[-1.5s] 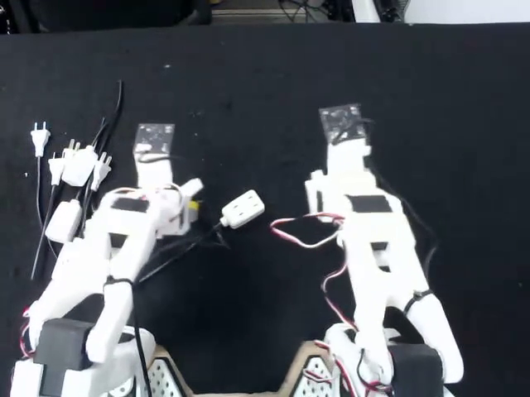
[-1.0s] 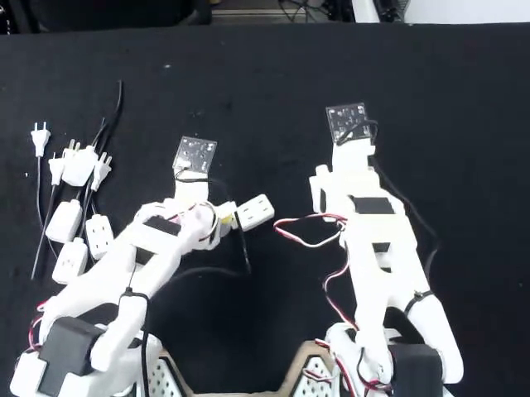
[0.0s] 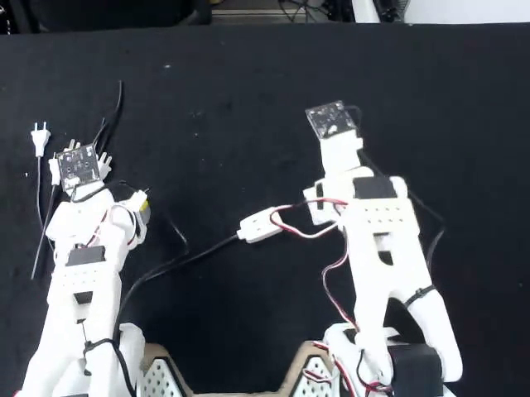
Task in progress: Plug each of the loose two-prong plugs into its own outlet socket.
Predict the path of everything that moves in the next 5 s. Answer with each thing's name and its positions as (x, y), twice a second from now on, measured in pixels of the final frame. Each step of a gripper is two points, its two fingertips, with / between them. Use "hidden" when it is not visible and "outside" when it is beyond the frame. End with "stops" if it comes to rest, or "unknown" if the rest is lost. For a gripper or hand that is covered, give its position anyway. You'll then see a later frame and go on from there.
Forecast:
left gripper: (141, 218)/(123, 223) (142, 220)/(124, 225) (143, 221)/(125, 226) (146, 221)/(128, 226) (150, 222)/(131, 226) (153, 223)/(135, 226) stops
right gripper: (328, 208)/(341, 204) (315, 213)/(328, 208) (301, 218)/(314, 213) (288, 219)/(300, 213) (280, 218)/(292, 212) (272, 217)/(285, 212) (265, 218)/(278, 212) stops

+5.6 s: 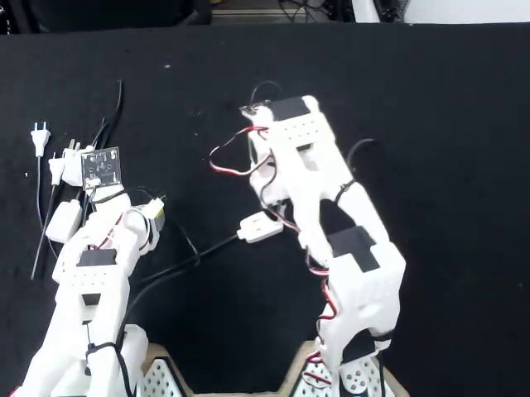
white two-prong plug with black cord: (280, 210) (283, 208) (289, 212) (289, 204) (277, 206) (265, 218) (260, 222) (258, 217) (254, 213) (254, 209) (271, 204)
right gripper: (274, 214)/(287, 209) (277, 212)/(290, 207) (283, 216)/(296, 211) (283, 208)/(296, 203) (271, 210)/(283, 205) (259, 222)/(271, 216) (254, 226)/(266, 220) (252, 221)/(263, 215) (249, 217)/(260, 211) (248, 213)/(260, 207) (265, 208)/(277, 203)

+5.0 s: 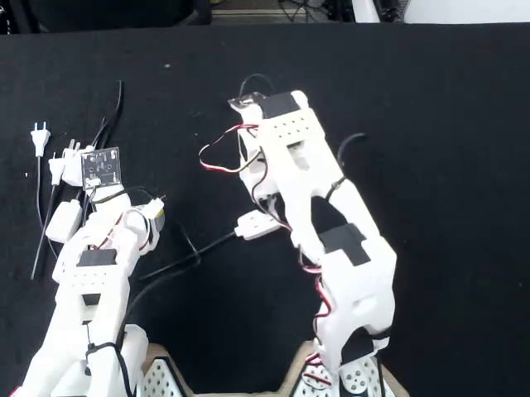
white two-prong plug with black cord: (271, 204) (273, 205) (277, 205) (280, 204) (278, 211) (278, 211) (272, 215) (270, 217) (268, 216) (265, 208) hidden
left gripper: (155, 223)/(137, 227) (155, 223)/(137, 227) (155, 223)/(137, 227) (155, 223)/(137, 227) (155, 223)/(137, 227) (155, 223)/(137, 227) (155, 223)/(137, 227) (155, 223)/(137, 227) (155, 223)/(137, 227) (155, 223)/(137, 227) (134, 219)/(118, 228)
right gripper: (265, 208)/(277, 203) (267, 209)/(280, 203) (271, 209)/(283, 203) (274, 208)/(287, 203) (272, 215)/(285, 210) (272, 215)/(285, 210) (267, 219)/(279, 214) (264, 221)/(277, 215) (263, 220)/(275, 214) (259, 213)/(272, 207) (258, 215)/(265, 207)

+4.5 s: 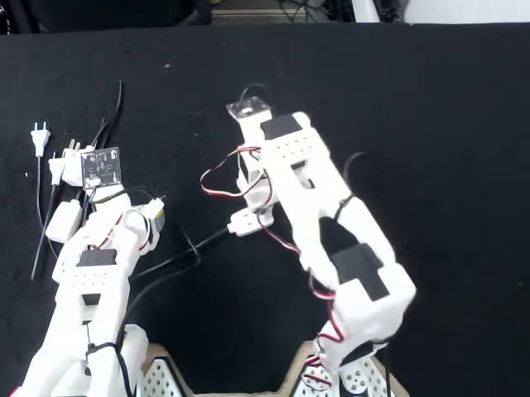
white outlet socket with black cord: (250, 220) (250, 220) (249, 220) (249, 219) (247, 215) (255, 201) (325, 179) (420, 163) (458, 160) (476, 161) (477, 162)
left gripper: (155, 223)/(137, 227) (134, 219)/(118, 228) (113, 216)/(100, 229) (101, 213)/(90, 230) (102, 213)/(91, 229) (105, 212)/(93, 228) (108, 212)/(95, 228) (111, 211)/(97, 226) stops
right gripper: (259, 213)/(272, 207) (258, 215)/(265, 207) (257, 218)/(258, 207) (255, 219)/(254, 205) (252, 216)/(253, 202) (257, 201)/(263, 189) (327, 177)/(339, 172) (423, 162)/(436, 161) (460, 159)/(473, 160) (478, 160)/(491, 161) (479, 161)/(493, 162)

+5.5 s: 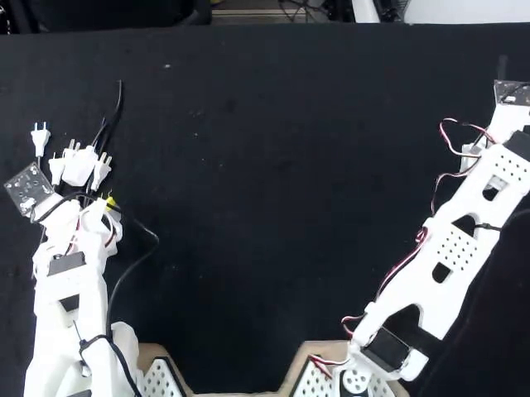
left gripper: (114, 213)/(99, 227) (114, 213)/(99, 227) (115, 212)/(100, 226) (123, 211)/(107, 222) (123, 211)/(107, 222) (123, 211)/(107, 222) (123, 211)/(107, 222) (116, 208)/(99, 219) (103, 205)/(85, 213) (87, 229)/(67, 233) (85, 261)/(63, 260)
right gripper: (478, 161)/(500, 163) (486, 156)/(509, 158) (482, 115)/(505, 118) (431, 76)/(455, 80) (400, 95)/(426, 99) (350, 152)/(374, 151) (301, 209)/(321, 202) (281, 232)/(301, 222) stops

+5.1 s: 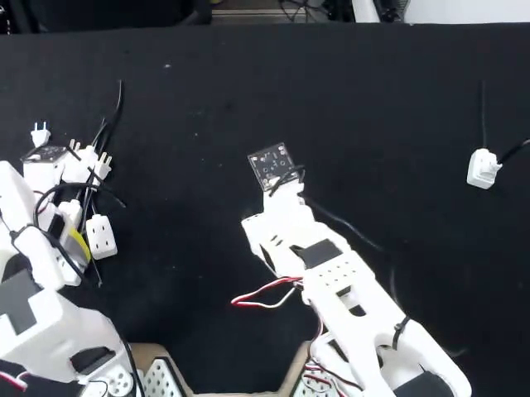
white outlet socket with black cord: (70, 261) (70, 261) (70, 261) (85, 246) (99, 230) (123, 216) (174, 212) (174, 213) (166, 209) (160, 208) (160, 208)
left gripper: (86, 266)/(64, 265) (86, 266)/(64, 265) (85, 265)/(65, 261) (101, 247)/(79, 242) (116, 228)/(93, 222) (141, 213)/(116, 207) (188, 212)/(161, 205) (180, 203)/(143, 200) (160, 208)/(123, 205) (141, 203)/(103, 205) (173, 218)/(128, 208)
right gripper: (281, 232)/(301, 222) (281, 232)/(301, 222) (281, 232)/(301, 222) (283, 230)/(303, 222) (285, 229)/(306, 222) (292, 227)/(313, 222) (312, 224)/(334, 222) stops

